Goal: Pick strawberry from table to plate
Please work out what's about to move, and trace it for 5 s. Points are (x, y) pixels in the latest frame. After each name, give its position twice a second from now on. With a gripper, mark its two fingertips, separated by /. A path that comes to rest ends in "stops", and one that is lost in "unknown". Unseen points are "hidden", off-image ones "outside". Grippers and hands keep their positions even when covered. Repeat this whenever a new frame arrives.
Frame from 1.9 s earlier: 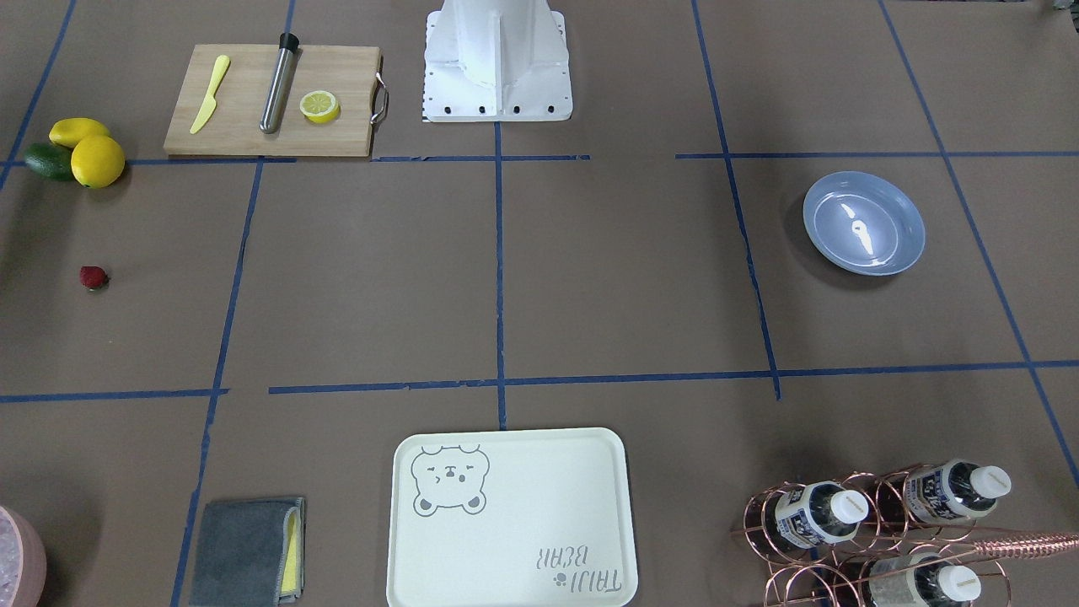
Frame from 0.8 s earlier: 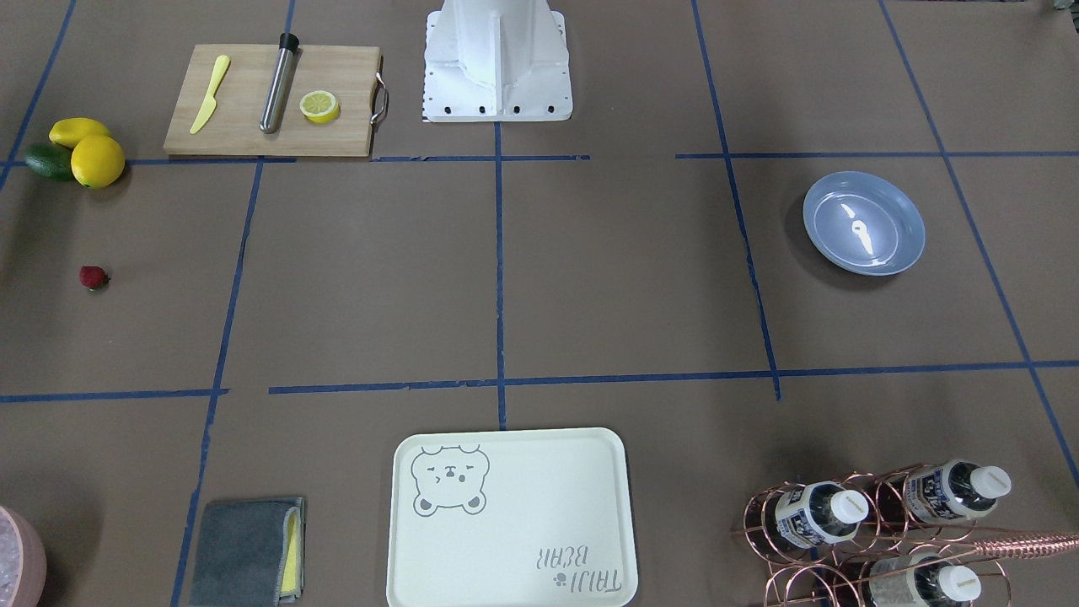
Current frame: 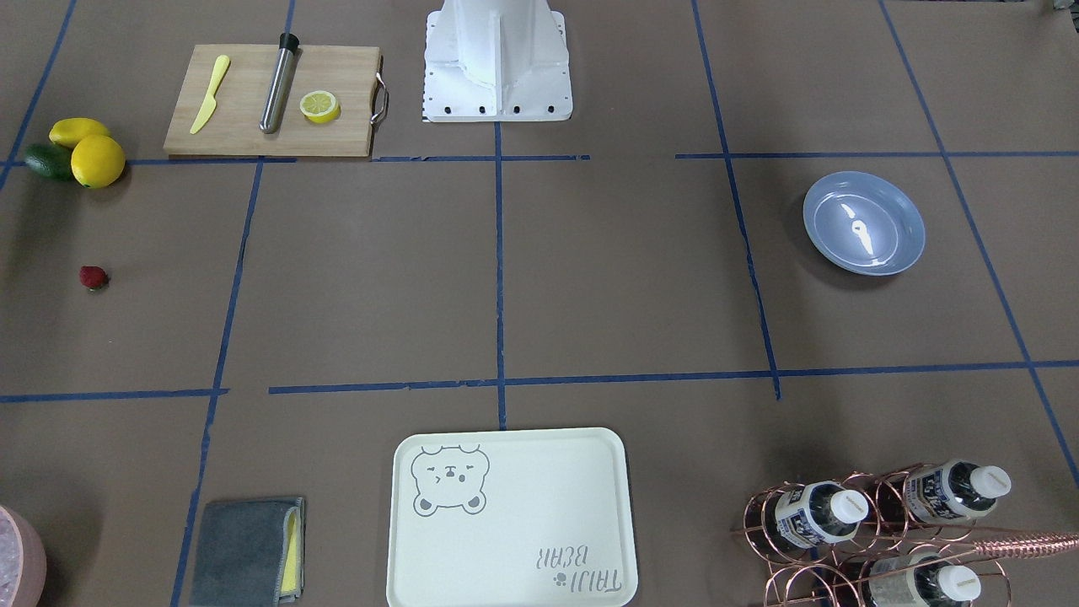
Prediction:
blue plate: (863, 223) (863, 223) (863, 223) (863, 223) (863, 223) (863, 223) (854, 224) (754, 238) (615, 257) (500, 273) (495, 269)
robot's left gripper: outside outside/(1036, 218) (1053, 246)/(995, 225) (986, 249)/(948, 238) (947, 248)/(912, 236) (929, 245)/(905, 236) (912, 242)/(910, 241) (856, 262)/(853, 261) (681, 288)/(679, 288) (556, 278)/(554, 278) (546, 272)/(544, 272)

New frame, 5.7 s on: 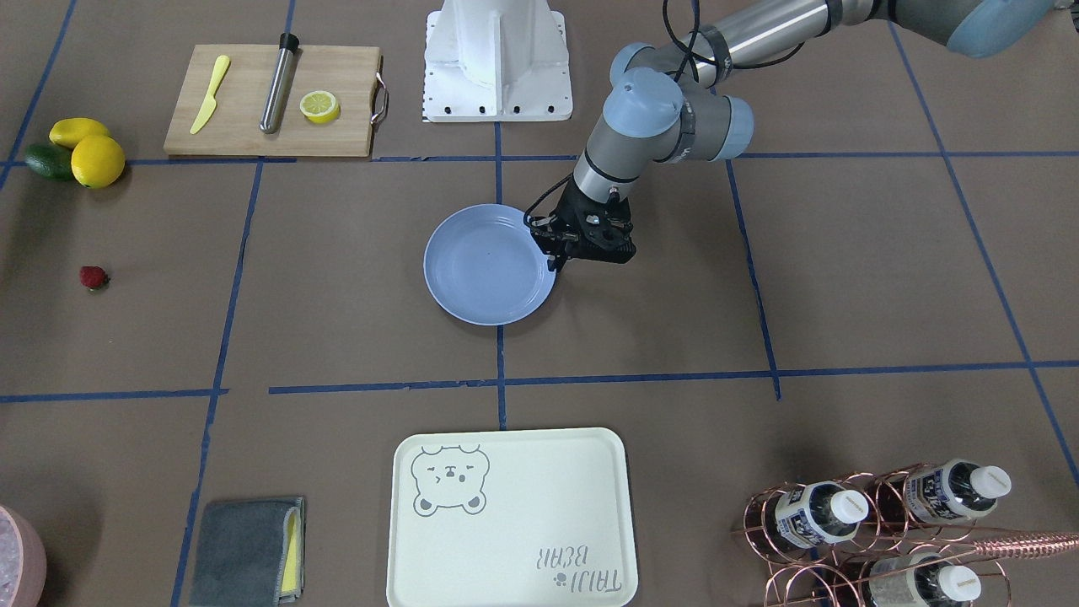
robot's left gripper: (550, 273)/(547, 273) (563, 274)/(543, 271) (689, 292)/(630, 274) (1013, 306)/(934, 283) outside outside stops
robot's right gripper: outside outside outside outside outside (73, 260)/outside (124, 253)/(57, 267) (110, 272)/(47, 286) (113, 278)/(57, 292) (119, 276)/(65, 290) (117, 277)/(70, 290)

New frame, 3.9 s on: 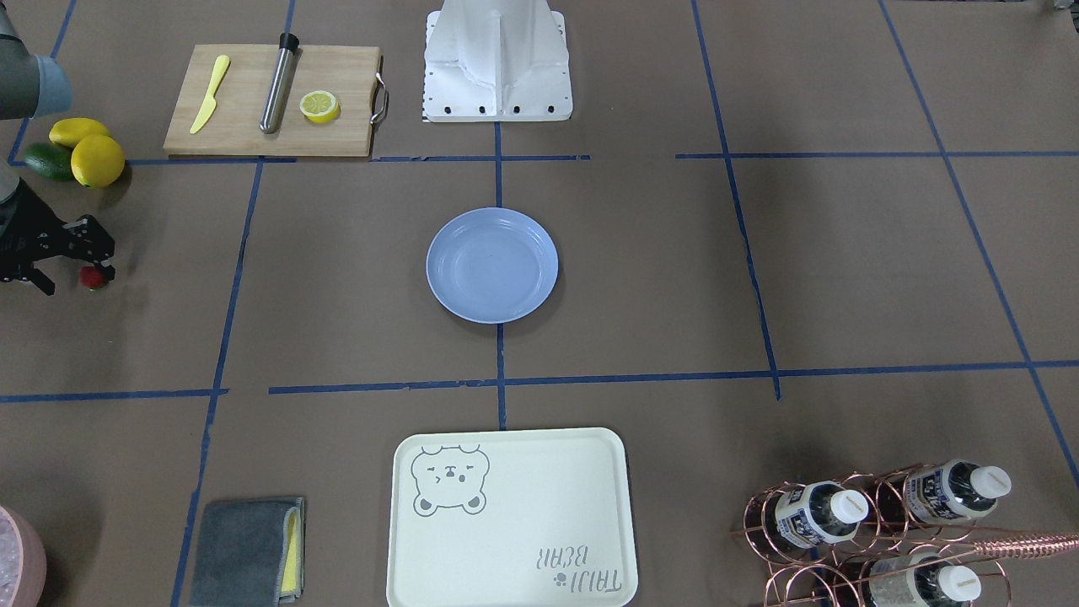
red strawberry: (94, 277) (94, 277) (94, 277) (94, 277) (166, 267) (285, 262) (434, 266) (462, 261) (490, 256) stops
robot's right gripper: (112, 278)/(55, 292) (119, 276)/(64, 290) (117, 277)/(69, 290) (107, 282)/(86, 288) (149, 267)/(127, 272) (306, 269)/(283, 273) (471, 276)/(451, 276) (506, 266)/(488, 265) (505, 264)/(487, 263) (503, 268)/(484, 267) (516, 267)/(474, 265)

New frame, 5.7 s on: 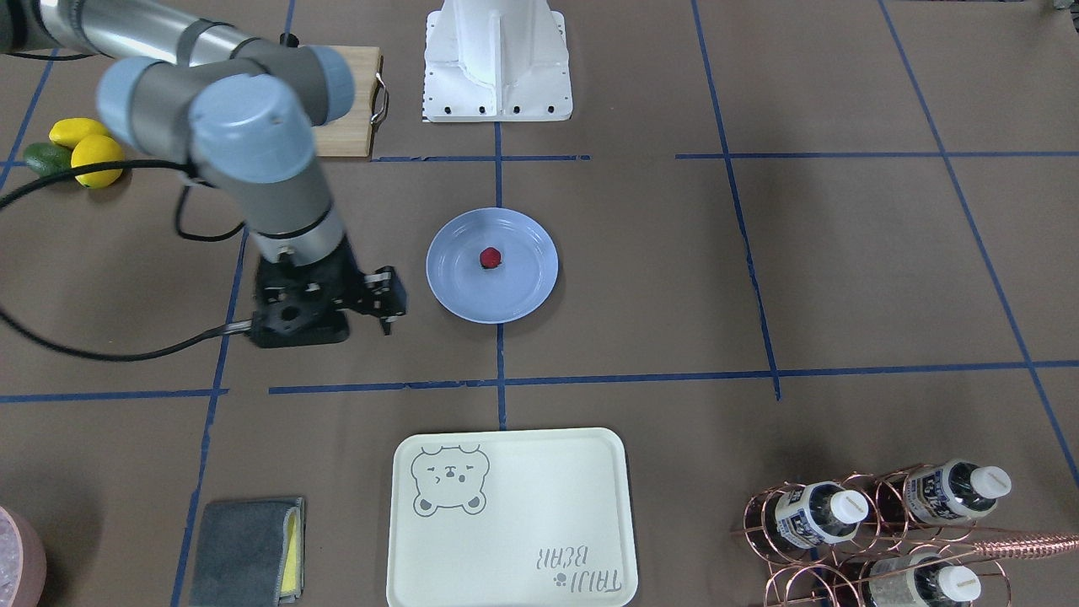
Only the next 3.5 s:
robot's right gripper: (389, 330)/(316, 335) (85, 360)/outside outside outside stops

